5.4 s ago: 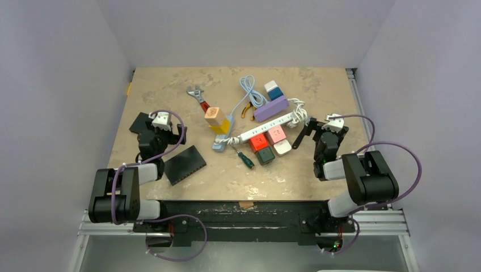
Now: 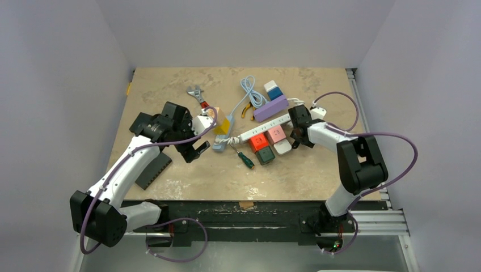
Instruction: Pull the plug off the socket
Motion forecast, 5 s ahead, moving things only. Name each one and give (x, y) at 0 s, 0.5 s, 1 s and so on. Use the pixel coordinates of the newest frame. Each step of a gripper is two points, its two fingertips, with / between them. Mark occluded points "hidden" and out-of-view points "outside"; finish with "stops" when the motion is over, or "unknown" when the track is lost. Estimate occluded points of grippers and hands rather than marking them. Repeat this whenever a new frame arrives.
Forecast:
black-handled adjustable wrench: (302, 134) (305, 133) (307, 133) (310, 132) (312, 132) (315, 131) (318, 130) (320, 130) (323, 129) (325, 129) (328, 128)
robot's right gripper: (299, 137)/(308, 142) (301, 137)/(307, 141) (307, 134)/(314, 140) (302, 133)/(308, 139) (314, 137)/(318, 142) (326, 132)/(331, 138) (310, 124)/(315, 129) (302, 128)/(305, 131) (310, 129)/(313, 133) (321, 130)/(324, 135) (313, 122)/(316, 125)

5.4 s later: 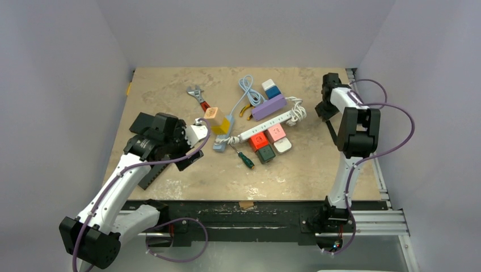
green-handled screwdriver: (243, 157) (249, 156) (256, 154) (262, 153) (269, 152) (276, 150) (282, 149) (289, 148) (295, 146) (302, 145) (308, 144)
robot's left gripper: (181, 142)/(192, 162) (181, 143)/(192, 162) (178, 144)/(191, 161) (173, 143)/(188, 159) (169, 139)/(185, 153) (172, 113)/(189, 122) (180, 101)/(197, 107) (195, 97)/(212, 105) (199, 102)/(214, 111) (200, 103)/(209, 111) (179, 98)/(190, 105)
robot's right gripper: (321, 117)/(323, 120) (319, 104)/(327, 110) (252, 121)/(266, 120) (232, 160)/(243, 154) (235, 167)/(244, 161) (234, 157)/(243, 151) (244, 158)/(251, 154) (245, 161)/(248, 160) (270, 141)/(274, 140) (315, 135)/(319, 136) (318, 135)/(321, 137)

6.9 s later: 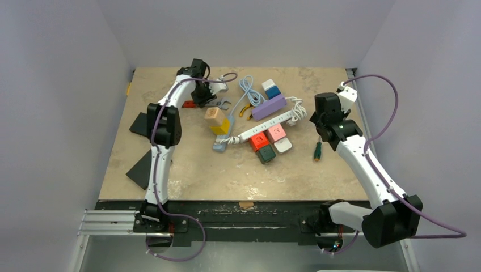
red-handled adjustable wrench: (207, 104) (182, 105) (169, 106) stops
yellow-handled pliers: (247, 110) (247, 110) (247, 110) hidden hidden hidden hidden (246, 110) (243, 118) (248, 124) (257, 129)
robot's left gripper: (200, 102)/(202, 107) (167, 104)/(172, 110) (163, 94)/(177, 105) (153, 87)/(170, 97) (155, 101)/(171, 109) (151, 101)/(168, 110) (150, 106)/(168, 114) (152, 112)/(169, 120) stops
robot's right gripper: (319, 116)/(328, 121) (307, 115)/(317, 119) (252, 96)/(261, 97) (241, 114)/(247, 115) (238, 112)/(243, 112) (241, 112)/(242, 112) (239, 110)/(239, 110) (238, 93)/(238, 93) (241, 93)/(248, 94) (238, 118)/(244, 117) (242, 119)/(249, 117)

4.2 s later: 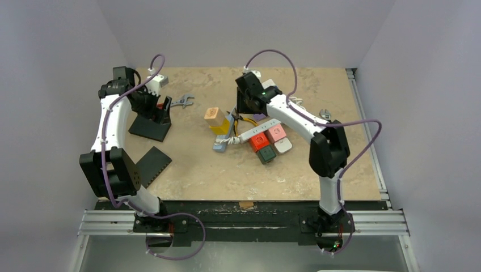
yellow-handled pliers: (242, 121) (251, 126) (260, 131) (269, 135) (278, 140) (288, 145) (297, 150) (306, 154) (315, 159) stops
robot's right gripper: (240, 109)/(247, 109) (239, 119)/(245, 118) (244, 120)/(249, 119) (245, 120)/(246, 120) (248, 107)/(248, 107) (251, 103)/(251, 103) (272, 120)/(272, 120) (329, 115)/(329, 115) (319, 138)/(321, 139) (307, 160)/(313, 163) (310, 160)/(310, 160)

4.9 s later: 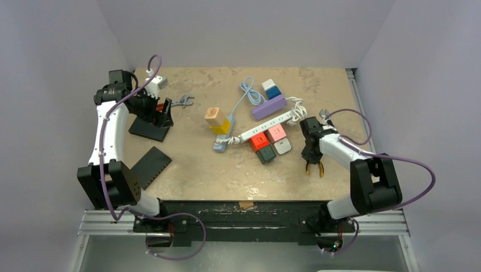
yellow-handled pliers: (314, 160) (321, 148) (324, 140) stops
red and green cube adapters: (262, 149) (262, 149) (262, 149) (262, 149) (262, 149) (262, 149) (260, 150) (258, 151) (254, 152) stops
pink and white cube adapters: (280, 140) (280, 140) (280, 140) (280, 140) (280, 140) (280, 140) (277, 140) (275, 142) (272, 143) (270, 145) (268, 147)
purple power strip: (269, 107) (269, 107) (269, 107) (269, 107) (269, 107) (269, 107) (267, 107) (265, 107) (264, 108) (262, 110) (261, 113)
robot's left gripper: (157, 116)/(174, 124) (157, 118)/(174, 126) (163, 126)/(178, 132) (172, 130)/(187, 136) (171, 136)/(186, 144) (168, 132)/(184, 141) (170, 128)/(185, 139) (181, 136)/(190, 156) (196, 139)/(201, 160) (204, 136)/(206, 149) (204, 135)/(205, 141)
robot's right gripper: (309, 161)/(310, 161) (318, 147)/(318, 147) (309, 133)/(319, 139) (265, 126)/(279, 126) (225, 138)/(234, 129) (220, 148)/(226, 139) (219, 139)/(219, 139) (217, 139)/(217, 139) (216, 136)/(216, 136) stops

